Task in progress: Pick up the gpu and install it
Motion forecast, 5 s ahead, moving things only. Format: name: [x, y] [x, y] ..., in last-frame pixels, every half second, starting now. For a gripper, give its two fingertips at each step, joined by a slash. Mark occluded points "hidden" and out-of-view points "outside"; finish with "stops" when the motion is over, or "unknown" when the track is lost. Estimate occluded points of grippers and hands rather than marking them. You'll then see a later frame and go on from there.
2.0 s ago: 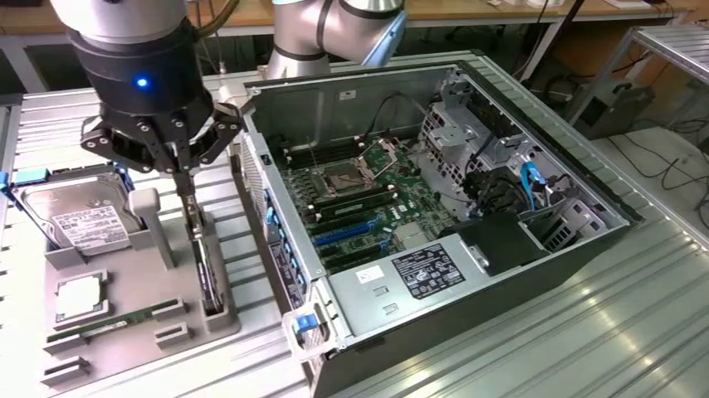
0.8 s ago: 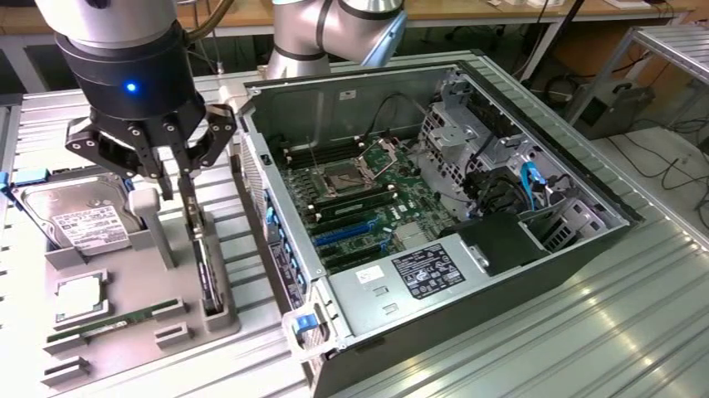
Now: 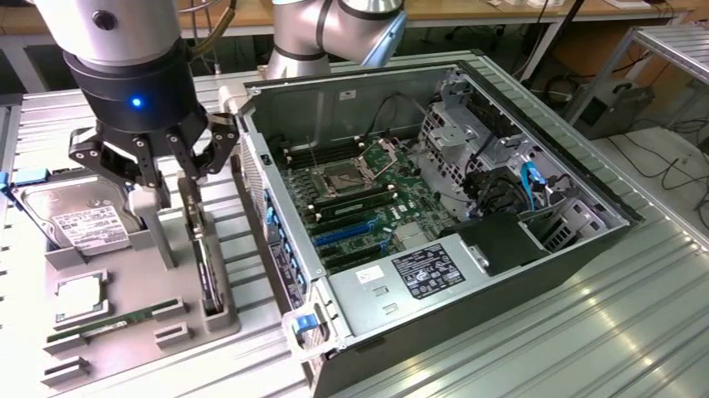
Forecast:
gripper: [197, 196]/[170, 201] [199, 205]/[173, 210] [201, 211]/[175, 216] [203, 217]/[177, 222] [204, 223]/[179, 228] [206, 227]/[181, 232] [207, 233]/[184, 238] [209, 239]/[186, 244] [211, 245]/[188, 250] [213, 250]/[190, 255] [214, 254]/[192, 260]

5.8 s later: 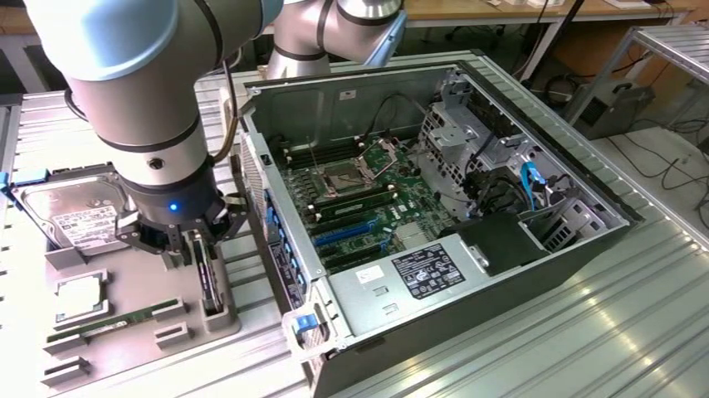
graphics card with black fan: [203, 255] [202, 255] [202, 255] [202, 255] [201, 253] [201, 251] [201, 248] [201, 246] [201, 236] [201, 225] [202, 214]
gripper: [214, 255]/[192, 260] [214, 255]/[192, 260] [214, 255]/[192, 260] [210, 256]/[196, 260] [210, 256]/[196, 260] [211, 255]/[197, 258] [210, 251]/[196, 254] [209, 245]/[194, 249] [206, 236]/[191, 239] [203, 224]/[187, 227] [203, 210]/[187, 213]

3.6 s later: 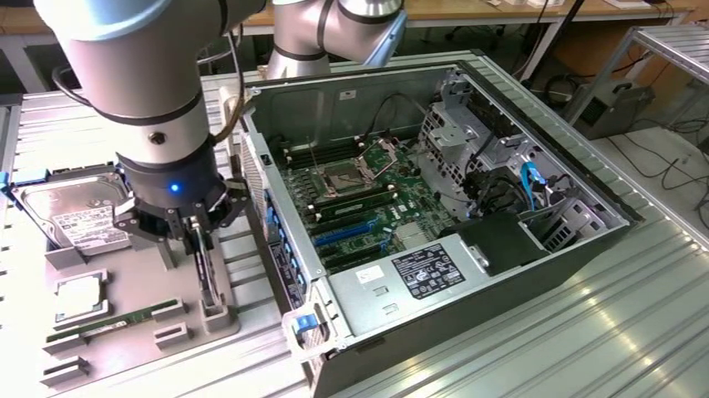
graphics card with black fan: [201, 245] [201, 234] [202, 223] [202, 212] [203, 200] [212, 187] [227, 172] [242, 157] [268, 144] [296, 134] [319, 129]
gripper: [208, 244]/[194, 248] [205, 233]/[190, 237] [203, 221]/[187, 225] [204, 207]/[187, 210] [209, 192]/[192, 195] [217, 176]/[199, 179] [229, 157]/[211, 160] [248, 138]/[229, 141] [276, 119]/[258, 121] [303, 113]/[286, 115] [326, 110]/[309, 112]

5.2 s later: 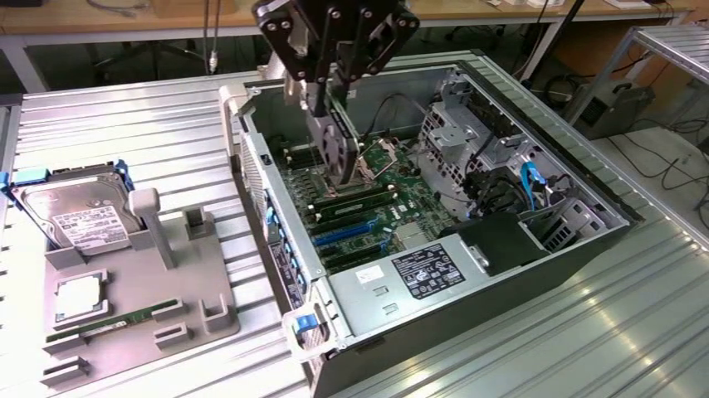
graphics card with black fan: [328, 127] [346, 126] [363, 126] [381, 125] [392, 125] [403, 125] stops
gripper: [335, 108]/[319, 110] [357, 107]/[342, 109] [377, 110]/[363, 111] [394, 111]/[381, 113] [407, 112]/[395, 114] [418, 115]/[406, 117] stops

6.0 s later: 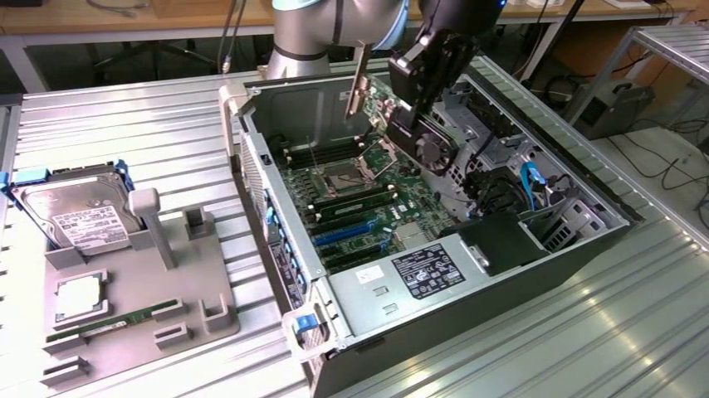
graphics card with black fan: [402, 126] [402, 127] [401, 127] [401, 127] [400, 129] [400, 130] [399, 130] [398, 133] [397, 135] [395, 138] [393, 141]
gripper: [416, 118]/[408, 123] [416, 120]/[408, 125] [415, 121]/[409, 127] [414, 123]/[409, 129] [414, 124]/[410, 131] [413, 125]/[411, 133] [413, 126]/[413, 134] stops

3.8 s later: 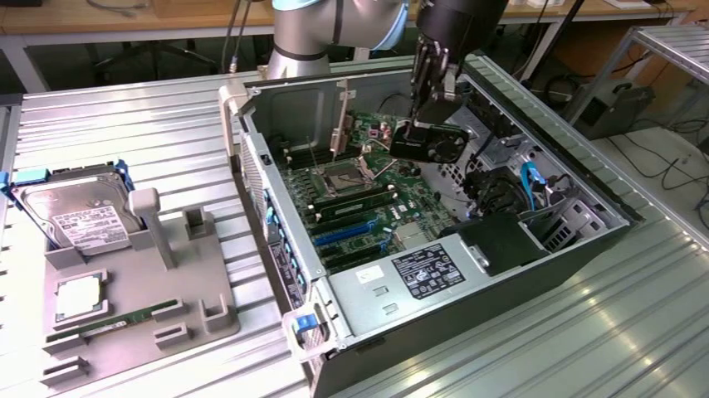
graphics card with black fan: [398, 134] [396, 137] [394, 140] [392, 143] [390, 147] [388, 151] [384, 157] [380, 163] [375, 169] [371, 176] [366, 182]
gripper: [413, 128]/[415, 137] [411, 129]/[414, 138] [409, 129]/[413, 138] [407, 131]/[412, 140] [404, 134]/[410, 143] [404, 134]/[409, 143] [399, 140]/[405, 149] [392, 148]/[398, 157] [387, 156]/[393, 166] [385, 163]/[391, 172] [379, 170]/[385, 180]

